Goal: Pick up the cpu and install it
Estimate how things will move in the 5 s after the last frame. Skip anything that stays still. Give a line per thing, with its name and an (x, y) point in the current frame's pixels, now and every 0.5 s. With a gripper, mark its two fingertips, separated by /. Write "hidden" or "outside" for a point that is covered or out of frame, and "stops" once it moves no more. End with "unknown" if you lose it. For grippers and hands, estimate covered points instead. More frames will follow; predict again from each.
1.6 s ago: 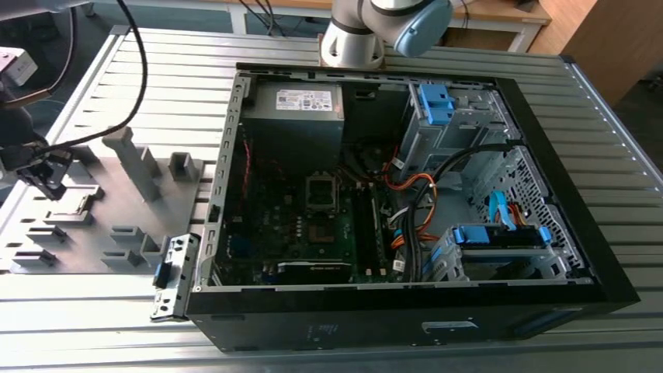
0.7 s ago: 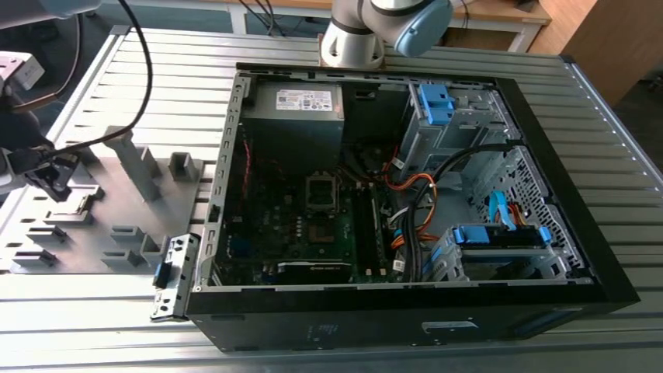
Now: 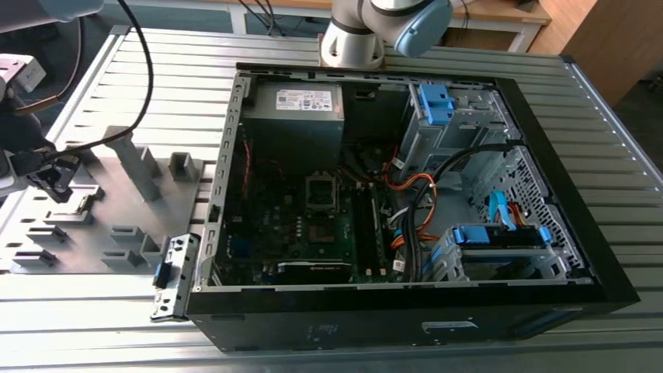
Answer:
gripper: (68, 199)/(67, 198) (68, 199)/(67, 199) (72, 199)/(63, 198) (78, 199)/(56, 198) (84, 198)/(49, 197) (86, 200)/(51, 198) (89, 204)/(55, 202) stops

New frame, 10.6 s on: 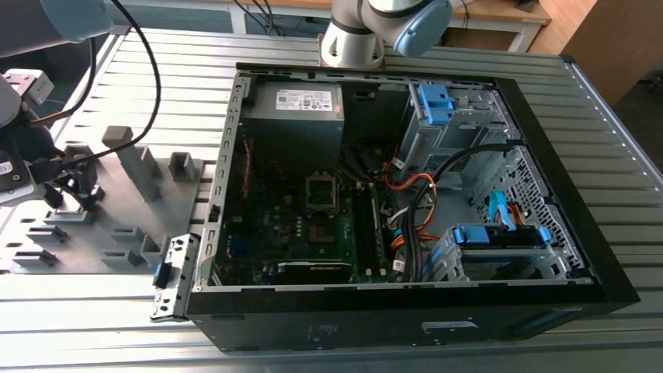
square silver CPU chip: (71, 204) (71, 204) (71, 204) (71, 203) (69, 201) (66, 199) (63, 196) (59, 193) (54, 188) (49, 183) (45, 178)
gripper: (89, 204)/(61, 203) (89, 204)/(61, 203) (88, 204)/(62, 203) (88, 204)/(62, 203) (87, 202)/(61, 202) (86, 201)/(59, 200) (83, 198)/(57, 198) (79, 193)/(51, 193) (75, 189)/(47, 188) (69, 183)/(41, 182) (65, 178)/(36, 178)

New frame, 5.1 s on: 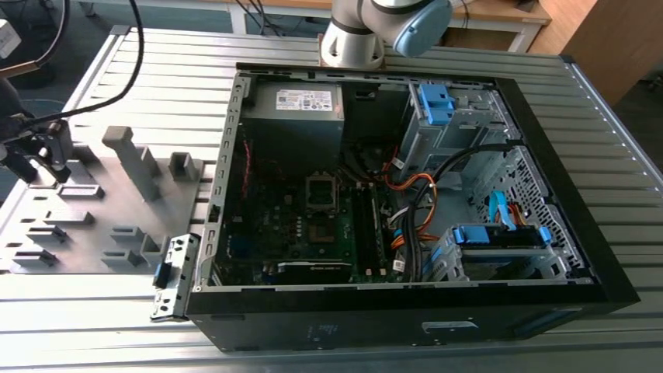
square silver CPU chip: (45, 177) (42, 175) (38, 171) (32, 164) (26, 157) (20, 147) (13, 137) (6, 127) (2, 118) (0, 110) (0, 107)
gripper: (65, 178)/(36, 178) (65, 178)/(36, 177) (62, 174)/(32, 173) (56, 166)/(26, 166) (51, 158)/(20, 157) (45, 149)/(12, 148) (39, 140)/(5, 139) (32, 130)/outside (26, 120)/outside (20, 110)/outside (14, 101)/outside

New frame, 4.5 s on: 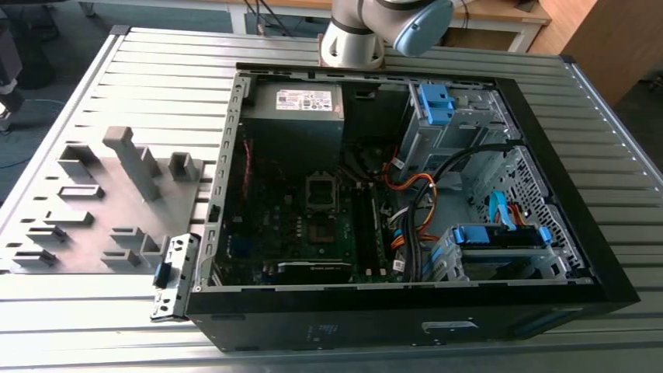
square silver CPU chip: (0, 110) (0, 107) (0, 105) (0, 103) (6, 102) (17, 102) (33, 102) (50, 102) (65, 102) (81, 103) (96, 104)
gripper: (20, 110)/outside (14, 101)/outside (14, 101)/outside (16, 101)/outside (26, 101)/outside (40, 102)/(3, 100) (56, 102)/(20, 101) (72, 103)/(36, 102) (87, 103)/(52, 102) (101, 104)/(66, 103) (115, 104)/(81, 103)

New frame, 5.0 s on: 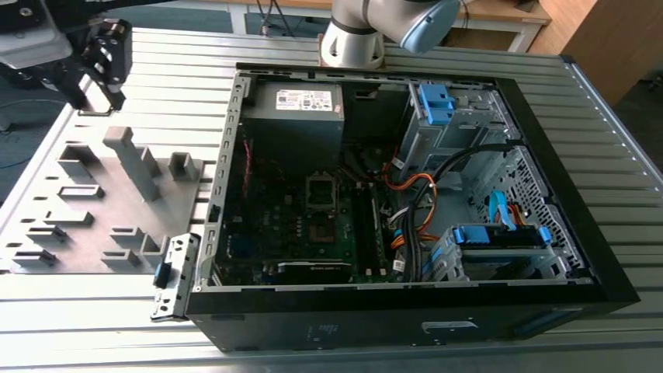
square silver CPU chip: (96, 104) (115, 105) (134, 106) (153, 107) (173, 108) (193, 109) (213, 109) (233, 110) (251, 111) (271, 112) (289, 112)
gripper: (115, 104)/(81, 103) (132, 105)/(97, 104) (150, 106)/(116, 104) (169, 106)/(136, 105) (189, 107)/(156, 106) (209, 108)/(175, 107) (228, 109)/(195, 108) (248, 110)/(215, 108) (267, 111)/(234, 109) (285, 112)/(253, 110) (303, 112)/(271, 111)

